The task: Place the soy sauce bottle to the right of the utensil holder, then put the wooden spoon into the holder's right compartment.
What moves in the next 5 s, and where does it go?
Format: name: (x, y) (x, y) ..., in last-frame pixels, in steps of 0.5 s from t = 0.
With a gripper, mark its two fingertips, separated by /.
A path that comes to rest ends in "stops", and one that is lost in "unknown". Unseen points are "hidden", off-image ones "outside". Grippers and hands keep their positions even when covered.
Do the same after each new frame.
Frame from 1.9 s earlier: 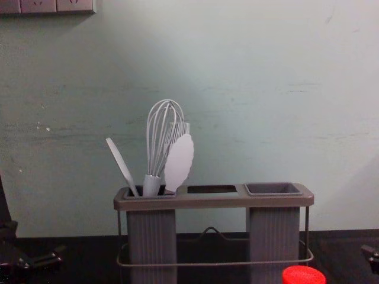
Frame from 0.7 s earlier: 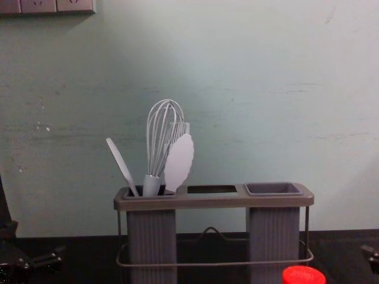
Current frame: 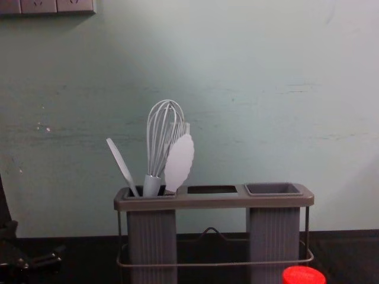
soy sauce bottle with red cap: (304, 276) (304, 276) (304, 276) (304, 276) (304, 276) (304, 276) (308, 275) (327, 258) (365, 243) (358, 241) (349, 239)
robot's right gripper: outside outside outside outside/(337, 273) outside/(303, 267) outside/(298, 269) outside/(293, 271) (291, 244)/(310, 231) (354, 200)/(372, 191) (341, 186)/(357, 179) (330, 185)/(345, 180)

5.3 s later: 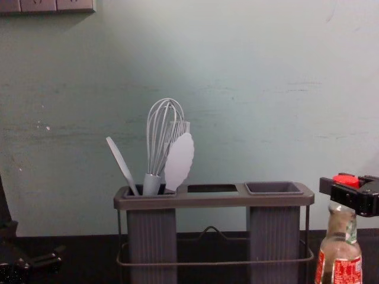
robot's right gripper: (324, 186)/(339, 181) (321, 186)/(336, 182) (317, 186)/(336, 180) (311, 182)/(348, 172) (317, 167)/(357, 155) (301, 206)/(343, 185) outside/(324, 257) outside/(324, 257) outside/(324, 263) outside outside

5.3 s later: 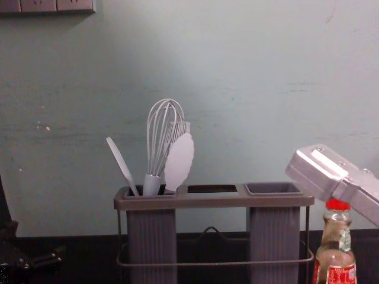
wooden spoon: hidden hidden hidden hidden hidden hidden hidden hidden (312, 234) (356, 163) (365, 151)
robot's right gripper: outside outside outside outside outside outside outside outside (276, 241)/(314, 213) (331, 152)/(372, 142) (334, 151)/(375, 143)

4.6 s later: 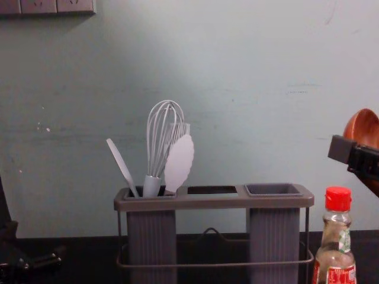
wooden spoon: (365, 149) (365, 151) (364, 152) (341, 135) (307, 106) (272, 75) (260, 80) (254, 104) (259, 125) (262, 138) (263, 148)
robot's right gripper: (334, 149)/(375, 140) (334, 151)/(375, 143) (333, 152)/(373, 143) (294, 98)/(333, 91) (253, 41)/(290, 39) (233, 27)/(269, 26) (226, 34)/(260, 35) (223, 54)/(258, 57) (229, 77)/(263, 78) (231, 94)/(265, 95) (235, 103)/(269, 103)

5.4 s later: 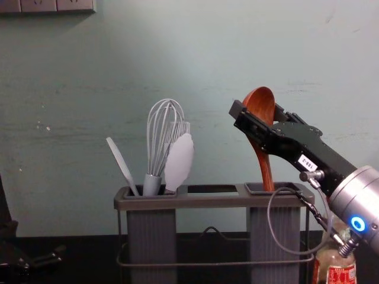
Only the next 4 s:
wooden spoon: (264, 157) (257, 185) stops
robot's right gripper: (235, 108)/(269, 108) (236, 109)/(277, 111) (251, 77)/(292, 80) (312, 75)/(357, 68) (354, 133)/outside outside outside stops

